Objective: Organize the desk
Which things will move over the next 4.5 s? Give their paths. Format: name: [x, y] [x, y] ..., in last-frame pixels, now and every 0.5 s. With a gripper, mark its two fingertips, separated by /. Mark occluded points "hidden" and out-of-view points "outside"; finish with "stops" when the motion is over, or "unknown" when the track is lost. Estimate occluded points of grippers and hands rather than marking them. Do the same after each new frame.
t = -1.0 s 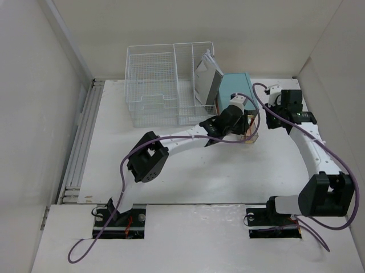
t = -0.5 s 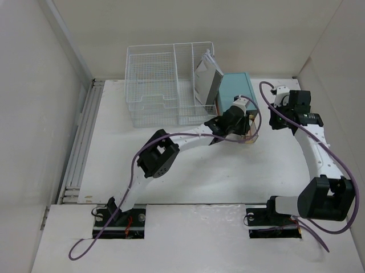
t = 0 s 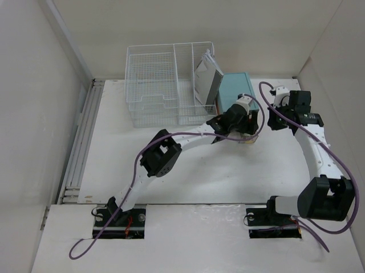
small clear drawer with gold handle: [249, 131] [249, 131] [248, 131] [246, 128] [245, 121] [244, 115] stops
robot's left gripper: [244, 123]/[257, 127] [241, 137]/[242, 137] [225, 145]/[226, 145] [225, 141]/[226, 142] [221, 141]/[229, 143] [224, 132]/[232, 134] [220, 130]/[230, 131] [214, 127]/[225, 127] [211, 134]/[223, 135] [214, 145]/[236, 150]
robot's right gripper: [269, 123]/[269, 123] [266, 135]/[266, 135] [255, 143]/[255, 143] [256, 135]/[256, 135] [251, 131]/[251, 131] [249, 125]/[249, 125] [249, 125]/[249, 125] [249, 124]/[249, 124] [249, 126]/[249, 126] [257, 122]/[271, 122]

